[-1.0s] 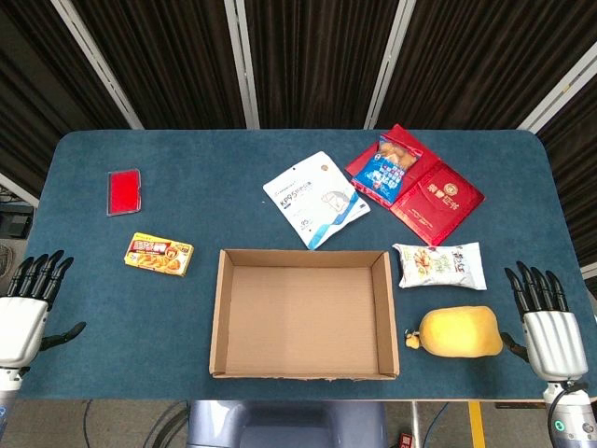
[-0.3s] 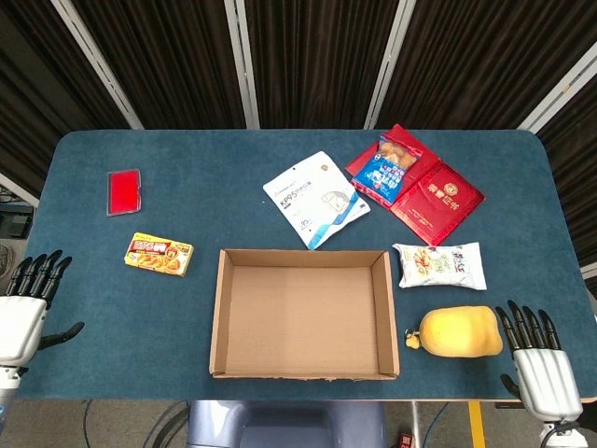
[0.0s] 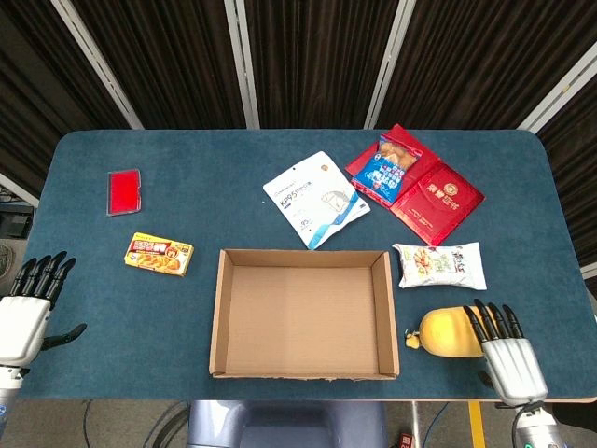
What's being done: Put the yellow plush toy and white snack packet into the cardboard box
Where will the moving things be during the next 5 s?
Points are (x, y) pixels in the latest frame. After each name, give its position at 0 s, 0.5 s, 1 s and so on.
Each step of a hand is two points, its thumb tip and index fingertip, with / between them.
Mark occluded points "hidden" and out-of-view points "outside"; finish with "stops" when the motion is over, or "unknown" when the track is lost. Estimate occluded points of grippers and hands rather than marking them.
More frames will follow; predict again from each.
yellow plush toy: (457, 332) (455, 334) (459, 316) (418, 297) (326, 324) (284, 340) (307, 315) stops
right robot hand: (479, 372)/(465, 307) (457, 353)/(436, 295) (459, 334)/(441, 295) (413, 317)/(393, 281) (312, 351)/(290, 319) (262, 370)/(240, 328) (309, 334)/(281, 271) (381, 274)/(359, 217) (431, 257)/(413, 211) (429, 274)/(409, 239) (431, 275)/(412, 242)

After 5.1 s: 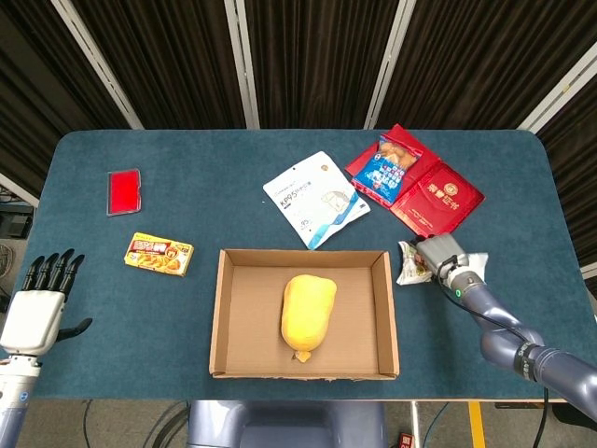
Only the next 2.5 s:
white snack packet: (441, 266) (446, 266) (426, 264) (388, 275) (358, 299) (354, 310)
left robot hand: (91, 319)/(84, 256) (91, 321)/(83, 257) (91, 324)/(83, 259) (93, 329)/(86, 263) stops
right robot hand: (431, 275)/(412, 243) (430, 273)/(411, 244) (403, 273)/(383, 242) (361, 290)/(340, 253) (341, 312)/(322, 265) (350, 313)/(336, 261)

